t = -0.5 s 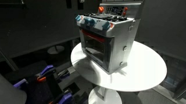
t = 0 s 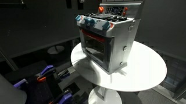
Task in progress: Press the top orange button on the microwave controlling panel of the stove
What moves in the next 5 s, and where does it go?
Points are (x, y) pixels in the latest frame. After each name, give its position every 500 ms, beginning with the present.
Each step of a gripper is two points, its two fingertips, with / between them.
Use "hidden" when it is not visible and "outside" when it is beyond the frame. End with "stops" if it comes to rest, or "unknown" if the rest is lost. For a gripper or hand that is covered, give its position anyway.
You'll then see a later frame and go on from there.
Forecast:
black robot gripper: (69, 8)/(81, 9) (69, 8)/(81, 9) (69, 8)/(81, 9) (69, 8)/(81, 9) (70, 7)/(82, 8) (73, 3)/(85, 4) outside outside (112, 2)/(127, 0) (115, 3)/(130, 1) (119, 4)/(135, 1)

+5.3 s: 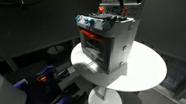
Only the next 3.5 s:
black robot gripper: (122, 7)/(138, 3) (123, 9)/(139, 6) (123, 10)/(139, 8) (124, 10)/(139, 8) (125, 10)/(140, 8) (126, 10)/(141, 8) (124, 10)/(139, 9) (117, 8)/(130, 7)

